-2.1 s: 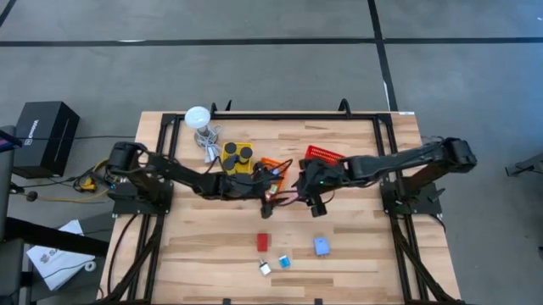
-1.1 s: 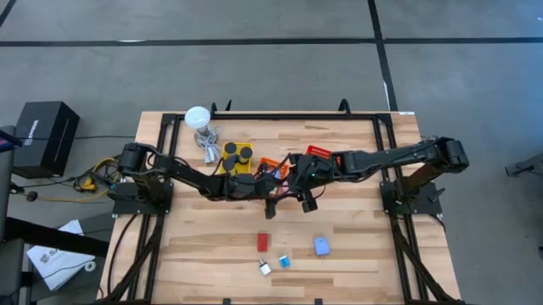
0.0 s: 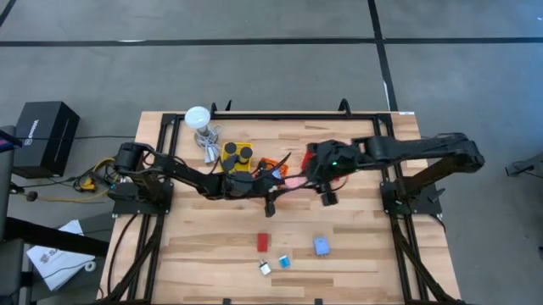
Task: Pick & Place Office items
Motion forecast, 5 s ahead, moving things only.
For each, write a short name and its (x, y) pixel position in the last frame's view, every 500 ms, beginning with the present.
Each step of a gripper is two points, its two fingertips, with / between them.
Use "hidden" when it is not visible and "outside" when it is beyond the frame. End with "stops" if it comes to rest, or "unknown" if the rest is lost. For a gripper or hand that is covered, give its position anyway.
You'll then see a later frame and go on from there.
pink bottle: (292, 183) (267, 184) (247, 190) (238, 199) (239, 199) (238, 200) (235, 201) (235, 201) (235, 201) (236, 198) (240, 182)
robot's left gripper: (290, 183)/(291, 188) (276, 175)/(278, 180) (243, 193)/(243, 198) (236, 199)/(236, 204) (238, 199)/(239, 204) (238, 199)/(239, 205) (238, 196)/(239, 209) (239, 189)/(240, 204) (238, 191)/(240, 206) (239, 193)/(240, 204) (243, 171)/(248, 182)
robot's right gripper: (300, 188)/(298, 177) (312, 193)/(311, 188) (307, 195)/(306, 194) (301, 190)/(301, 190) stops

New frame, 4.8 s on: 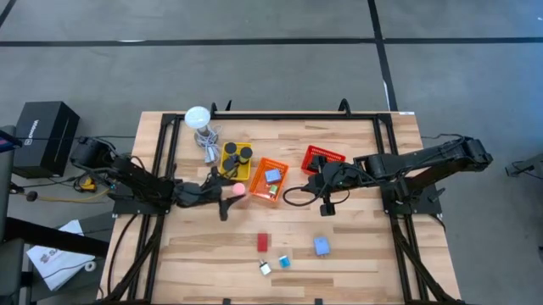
pink bottle: (239, 191) (241, 169) stops
robot's left gripper: (243, 183)/(246, 195) (243, 159)/(249, 169) (244, 158)/(250, 168) (244, 160)/(250, 170) (243, 157)/(251, 170) (246, 163)/(251, 179) (248, 177)/(250, 194) stops
robot's right gripper: (301, 190)/(301, 190) (301, 190)/(301, 190) (301, 190)/(301, 190) (301, 190)/(301, 190) (301, 190)/(301, 190) (301, 187)/(301, 187) (307, 225)/(303, 215) (326, 250)/(314, 239) (327, 244)/(313, 238) (330, 249)/(316, 243) (328, 248)/(315, 242)

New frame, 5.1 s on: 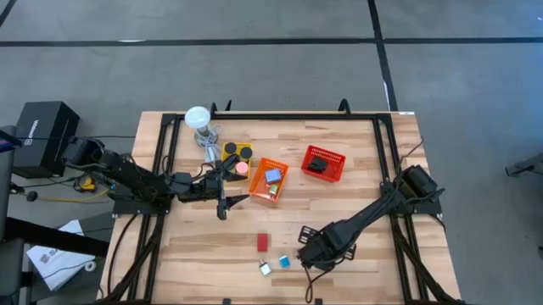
robot's left gripper: (248, 178)/(250, 195) (248, 178)/(250, 195) (248, 178)/(250, 195) (248, 178)/(250, 195) (248, 178)/(250, 195) (248, 178)/(250, 195) (248, 178)/(250, 195) (248, 178)/(250, 194) (248, 177)/(249, 194) (248, 185)/(247, 202) (238, 209)/(230, 228)
robot's right gripper: (329, 248)/(315, 242) (326, 244)/(312, 241) (324, 245)/(310, 242) (317, 236)/(306, 231) (300, 211)/(291, 204) (274, 186)/(267, 177) (266, 184)/(260, 174) (268, 193)/(261, 183) (274, 188)/(267, 175) (295, 198)/(289, 184) (303, 200)/(299, 185)

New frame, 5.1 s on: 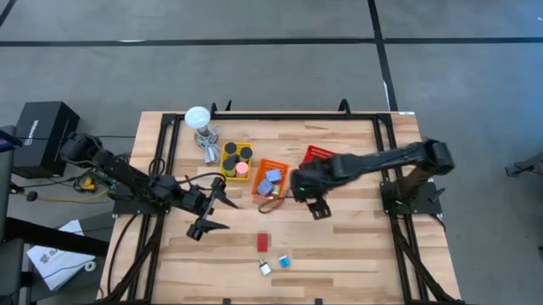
red rectangular block: (262, 242) (262, 242) (262, 242) (262, 242) (262, 242) (262, 242) hidden hidden hidden hidden (276, 216)
robot's left gripper: (238, 208)/(229, 227) (238, 209)/(229, 227) (238, 209)/(229, 227) (231, 219)/(219, 236) (218, 226)/(203, 243) stops
robot's right gripper: (307, 204)/(302, 188) (298, 230)/(291, 214) (286, 234)/(276, 221) (272, 240)/(258, 236) (269, 241)/(254, 239) (269, 241)/(259, 240) (270, 245)/(259, 244) (270, 248)/(258, 246) (269, 245)/(260, 244) (276, 227)/(269, 223) (285, 217)/(280, 212)

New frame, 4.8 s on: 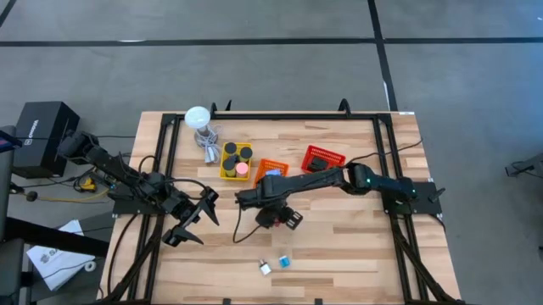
red rectangular block: (275, 219) (277, 213) (300, 181) (323, 167) (329, 166) stops
robot's left gripper: (218, 226)/(203, 243) (217, 226)/(203, 243) (217, 226)/(203, 243) (217, 226)/(203, 243) (218, 225)/(203, 243) (219, 224)/(205, 241) (250, 215)/(243, 234) (263, 243)/(253, 258) (272, 257)/(261, 271) (271, 266)/(261, 279) (268, 271)/(260, 280)
robot's right gripper: (282, 218)/(277, 214) (286, 213)/(281, 207) (306, 188)/(303, 180) (326, 168)/(326, 160) (329, 168)/(330, 161) (327, 170)/(328, 158) (324, 172)/(324, 158) (323, 206)/(320, 191) (335, 204)/(332, 188) (348, 198)/(344, 182) (347, 199)/(343, 184)

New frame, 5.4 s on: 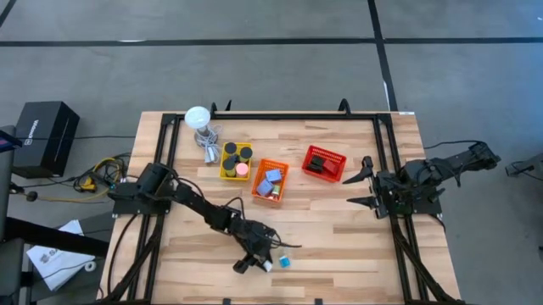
white charger plug: (266, 265) (279, 210) (276, 173) (273, 171) (271, 169) (270, 168) (270, 168) hidden hidden hidden (270, 168)
blue charger plug: (284, 262) (284, 262) (284, 262) (284, 262) (284, 262) (284, 262) (284, 262) (286, 245) (289, 217) (294, 191) (300, 180)
robot's left gripper: (271, 264)/(267, 270) (283, 209)/(281, 217) (278, 170)/(278, 177) (275, 168)/(275, 175) (277, 169)/(276, 183) (284, 226)/(277, 241) (295, 253)/(286, 267) (288, 260)/(280, 271) (291, 248)/(287, 254) (286, 187)/(286, 190) (299, 182)/(298, 195)
robot's right gripper: (347, 199)/(343, 184) (346, 201)/(343, 185) (346, 201)/(342, 186) (346, 202)/(342, 186) (346, 202)/(342, 186) (342, 190)/(341, 175) (338, 187)/(338, 172) (334, 190)/(334, 176) (331, 192)/(332, 178) stops

